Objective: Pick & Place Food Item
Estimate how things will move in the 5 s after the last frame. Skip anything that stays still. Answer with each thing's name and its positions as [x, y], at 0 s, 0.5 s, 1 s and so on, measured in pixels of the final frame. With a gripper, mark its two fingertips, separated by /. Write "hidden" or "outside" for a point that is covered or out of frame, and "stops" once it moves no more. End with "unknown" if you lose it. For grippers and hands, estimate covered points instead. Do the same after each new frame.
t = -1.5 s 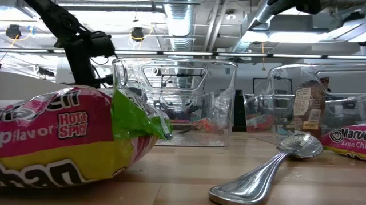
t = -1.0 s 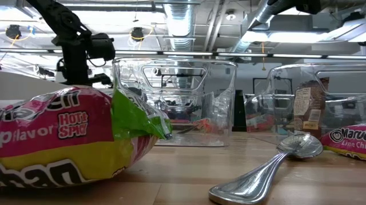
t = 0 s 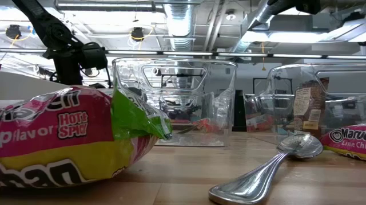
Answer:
robot's left gripper: [81, 118]/[81, 118] [81, 118]/[81, 118] [81, 118]/[81, 118] [88, 115]/[88, 115] [87, 113]/[87, 113] [80, 110]/[80, 110] [80, 112]/[80, 112] [78, 112]/[83, 109] [78, 124]/[89, 119] [80, 127]/[90, 122] [83, 125]/[88, 123]

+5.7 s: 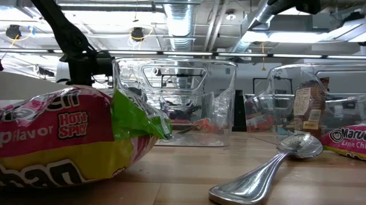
red and yellow ramen packet: hidden hidden hidden hidden [104, 75] [117, 56] [124, 45] [130, 36] [147, 36] [164, 36] [183, 54]
robot's left gripper: [87, 123]/[88, 122] [91, 111]/[91, 111] [95, 104]/[95, 103] [98, 83]/[98, 83] [111, 53]/[111, 53] [122, 33]/[122, 33] [127, 26]/[127, 26] [129, 8]/[129, 8] outside [164, 12]/[164, 12] [188, 24]/[188, 24]
robot's right gripper: [269, 6]/[273, 14] [269, 6]/[273, 14] [269, 6]/[273, 14] [269, 6]/[273, 14] [269, 6]/[273, 14] [269, 6]/[273, 14] [269, 6]/[273, 14] [269, 6]/[273, 14] [265, 6]/[269, 14] outside/[263, 8] [258, 1]/[262, 9]

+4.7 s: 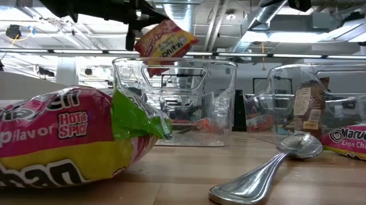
red and yellow ramen packet: [166, 46] [195, 59] [181, 72] [175, 72] [170, 78] [170, 90] [172, 98] [174, 112] [185, 122] stops
robot's left gripper: [170, 18]/[170, 18] [193, 30]/[193, 30] [183, 42]/[183, 42] [176, 40]/[176, 40] [171, 48]/[171, 48] [176, 64]/[176, 64] [179, 66]/[180, 65] [181, 69]/[182, 68] [184, 68]/[187, 65] [164, 37]/[165, 35] [127, 54]/[127, 54]
robot's right gripper: outside/[262, 6] [258, 1]/[262, 9] [258, 2]/[262, 10] [259, 3]/[263, 11] [260, 3]/[264, 11] [261, 4]/[264, 12] stops

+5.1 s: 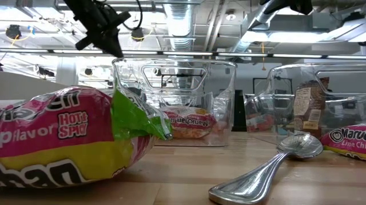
robot's left gripper: [123, 59]/[123, 59] [120, 84]/[120, 84] [122, 100]/[122, 100] [114, 113]/[119, 111] [115, 123]/[122, 118] [117, 124]/[124, 119] [120, 123]/[126, 117] [120, 124]/[126, 119] [119, 127]/[126, 121] [122, 125]/[128, 120] [125, 123]/[127, 122]

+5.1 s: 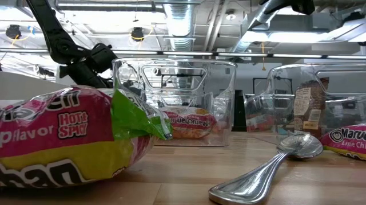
blue and white ramen packet: hidden [129, 106] [128, 80] [128, 45] [133, 22] [144, 17] [163, 21] [174, 32] [171, 51] [169, 70] [169, 85]
robot's left gripper: [126, 122]/[127, 122] [137, 98]/[137, 98] [135, 58]/[135, 58] [132, 21]/[132, 21] outside outside outside outside [177, 15]/[177, 15] [173, 28]/[173, 28] [168, 47]/[168, 47]

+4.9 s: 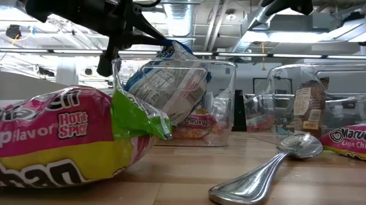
blue and white ramen packet: [169, 84] [168, 90] [169, 93] [174, 95] [178, 95] [178, 95] [179, 96] [181, 99] [183, 103] [184, 108] [185, 115]
robot's left gripper: [169, 43]/[169, 43] [167, 54]/[167, 54] [168, 47]/[169, 45] [166, 45]/[171, 28] [175, 35]/[177, 24] [193, 4]/[193, 4] [182, 15]/[182, 15] [171, 50]/[171, 50] [177, 76]/[177, 76] [183, 100]/[183, 100] [183, 105]/[183, 105]

